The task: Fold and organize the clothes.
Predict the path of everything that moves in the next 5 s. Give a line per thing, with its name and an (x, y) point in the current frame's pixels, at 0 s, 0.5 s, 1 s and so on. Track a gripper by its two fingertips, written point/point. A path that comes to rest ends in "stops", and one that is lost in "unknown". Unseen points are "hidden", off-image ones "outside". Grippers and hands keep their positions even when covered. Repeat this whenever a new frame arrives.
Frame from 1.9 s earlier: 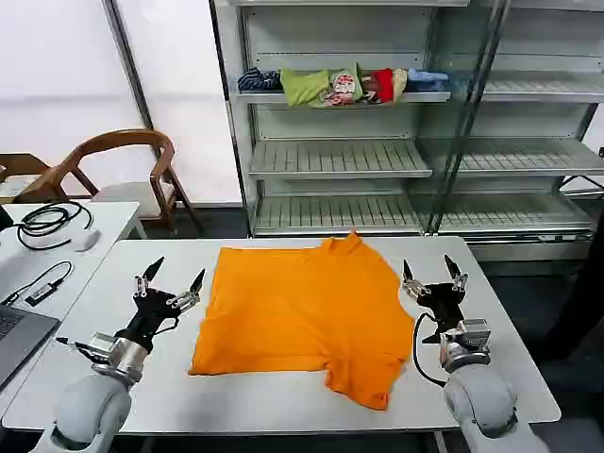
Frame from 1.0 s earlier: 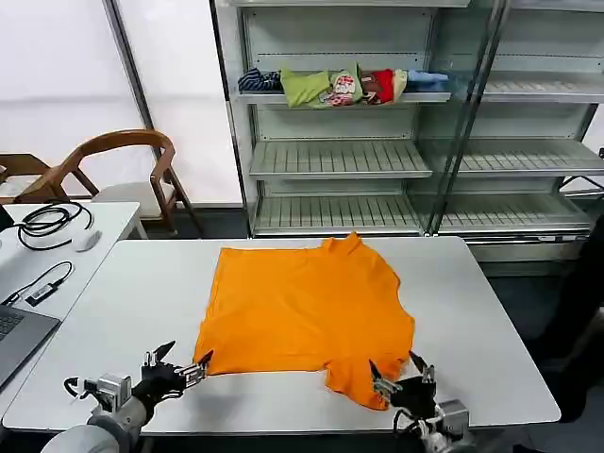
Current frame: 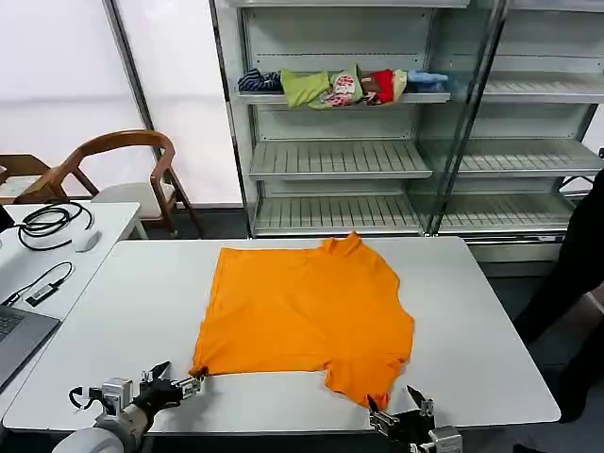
orange T-shirt: (308, 312) (308, 312) (308, 312) (308, 308) (307, 300) (306, 294) stops
robot's left gripper: (188, 368)/(188, 368) (195, 373)/(195, 373) (199, 367)/(200, 367) (199, 338)/(199, 338) (211, 314)/(212, 314) (212, 301)/(213, 301) (209, 300)/(210, 300) (197, 299)/(223, 301) (189, 291)/(215, 293) (191, 304)/(219, 307) (195, 317)/(223, 320)
robot's right gripper: (383, 390)/(383, 390) (378, 392)/(378, 392) (375, 376)/(375, 376) (379, 339)/(379, 339) (380, 312)/(380, 312) (379, 296)/(379, 296) (378, 288)/(378, 288) (361, 289)/(389, 284) (371, 282)/(399, 277) (381, 304)/(411, 300) (393, 318)/(411, 316)

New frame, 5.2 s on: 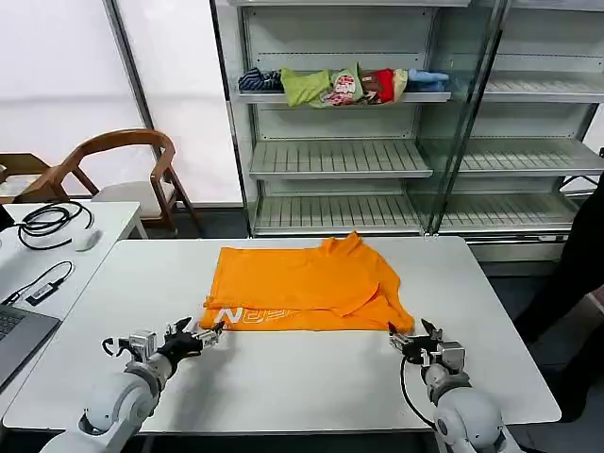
orange T-shirt: (305, 291) (305, 291) (304, 298) (303, 309) (302, 323) (300, 338) stops
robot's left gripper: (209, 321)/(209, 322) (214, 325)/(215, 325) (215, 327)/(216, 327) (208, 341)/(209, 341) (198, 366)/(198, 366) (189, 387)/(189, 387) (171, 380)/(202, 389) (162, 355)/(194, 365) (168, 317)/(199, 326) (181, 294)/(209, 300) (190, 285)/(216, 290)
robot's right gripper: (400, 319)/(400, 319) (398, 322)/(398, 322) (398, 323)/(398, 323) (402, 342)/(402, 342) (405, 369)/(405, 369) (405, 381)/(405, 381) (389, 388)/(423, 377) (398, 356)/(433, 347) (388, 307)/(421, 301) (364, 271)/(394, 267) (350, 259)/(377, 255)

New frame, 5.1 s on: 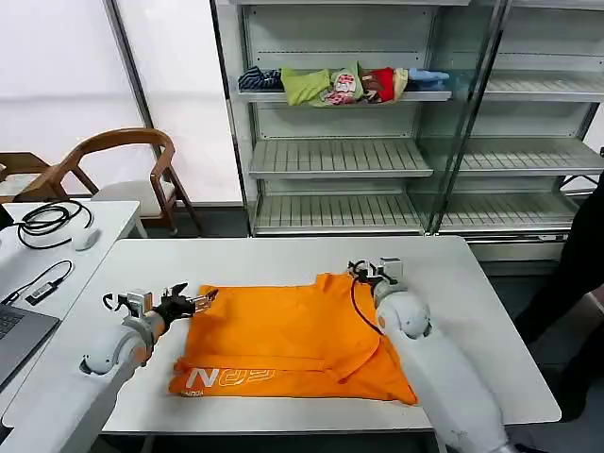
orange T-shirt: (298, 342) (298, 342) (298, 342) (298, 342) (298, 342) (298, 342) (298, 344) (297, 349) (296, 355) stops
robot's left gripper: (191, 284)/(216, 289) (190, 284)/(215, 288) (202, 287)/(203, 287) (205, 290)/(206, 291) (208, 290)/(208, 291) (204, 285)/(205, 285) (196, 295)/(197, 295) (189, 306)/(189, 306) (192, 323)/(192, 323) (193, 331)/(194, 332) (195, 334)/(195, 335)
robot's right gripper: (348, 258)/(374, 255) (341, 261)/(367, 258) (353, 266)/(353, 266) (350, 268)/(350, 268) (349, 266)/(349, 266) (348, 262)/(348, 262) (355, 269)/(355, 269) (362, 290)/(362, 290) (369, 307)/(369, 307) (370, 312)/(370, 312) (373, 316)/(373, 316)

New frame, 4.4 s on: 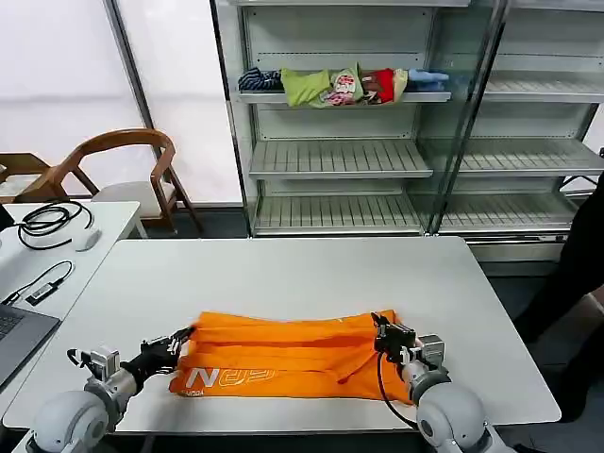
orange T-shirt: (296, 358) (296, 359) (296, 360) (296, 360) (296, 360) (296, 360) (296, 360) (296, 360) (296, 359) (284, 357) (281, 354)
robot's left gripper: (192, 329)/(193, 330) (194, 333)/(195, 333) (194, 344)/(195, 344) (174, 325)/(203, 334) (183, 330)/(214, 335) (178, 337)/(211, 337) (179, 343)/(212, 343) (198, 349)/(199, 349) (204, 349)/(205, 349) (195, 347)/(195, 347) (143, 334)/(144, 334)
robot's right gripper: (371, 311)/(371, 311) (373, 316)/(373, 316) (359, 326)/(389, 318) (370, 324)/(402, 316) (391, 317)/(425, 309) (403, 317)/(439, 309) (404, 320)/(441, 313) (403, 321)/(440, 314) (403, 323)/(440, 316) (397, 323)/(433, 315) (392, 316)/(427, 308)

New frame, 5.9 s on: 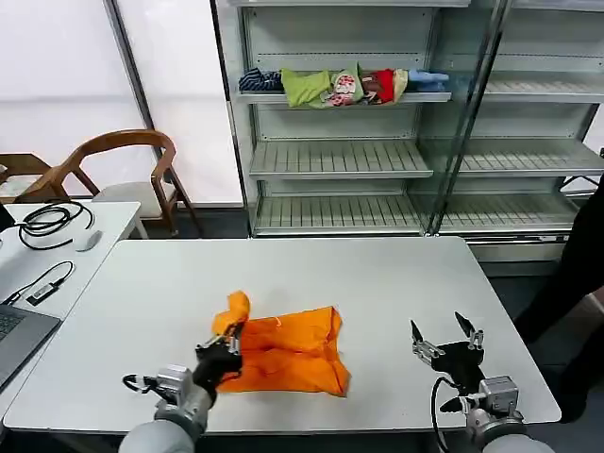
orange T-shirt: (279, 349) (284, 350) (288, 350) (291, 351) (293, 352) (293, 352) (293, 352) (293, 352) (293, 352) (274, 349) (243, 344)
robot's left gripper: (243, 322)/(244, 322) (291, 325)/(292, 325) (311, 318)/(313, 319) (310, 315)/(342, 328) (269, 297)/(302, 306) (237, 329)/(269, 330) (221, 339)/(253, 337) (223, 342)/(256, 339) (245, 344)/(246, 344) (247, 346)/(248, 346) (232, 334)/(233, 334)
robot's right gripper: (411, 317)/(449, 309) (421, 317)/(460, 310) (424, 316)/(464, 310) (422, 314)/(461, 307) (415, 308)/(453, 301) (415, 310)/(453, 303) (414, 309)/(452, 302) (413, 310)/(451, 303) (413, 311)/(451, 304) (411, 310)/(449, 302) (411, 306)/(448, 299)

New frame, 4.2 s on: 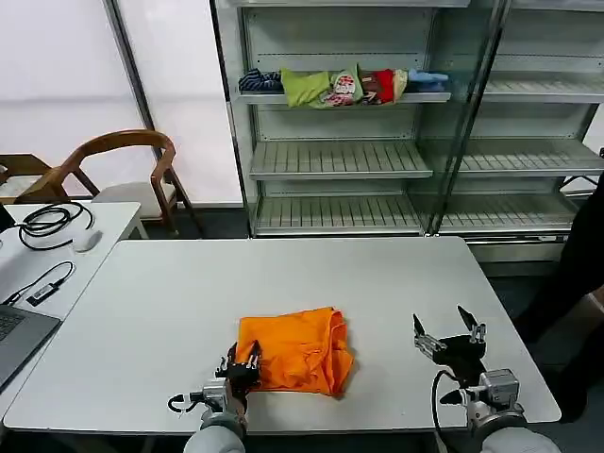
orange T-shirt: (293, 352) (262, 347) (231, 342) (142, 334) (142, 338) (222, 341) (280, 337) (296, 338) stops
robot's left gripper: (247, 346)/(248, 346) (246, 343)/(246, 343) (204, 323)/(204, 323) (100, 302)/(100, 302) (134, 301)/(136, 301) (275, 331)/(276, 331) (299, 301)/(331, 311) (324, 287)/(358, 296) (237, 254)/(269, 262) (181, 253)/(215, 261) (170, 252)/(204, 260)
robot's right gripper: (412, 310)/(450, 303) (413, 308)/(450, 301) (408, 305)/(445, 297) (401, 298)/(437, 290) (409, 300)/(445, 292) (421, 299)/(459, 292) (429, 289)/(467, 282) (432, 284)/(472, 277) (424, 278)/(461, 271) (410, 269)/(445, 262) (397, 263)/(431, 256)

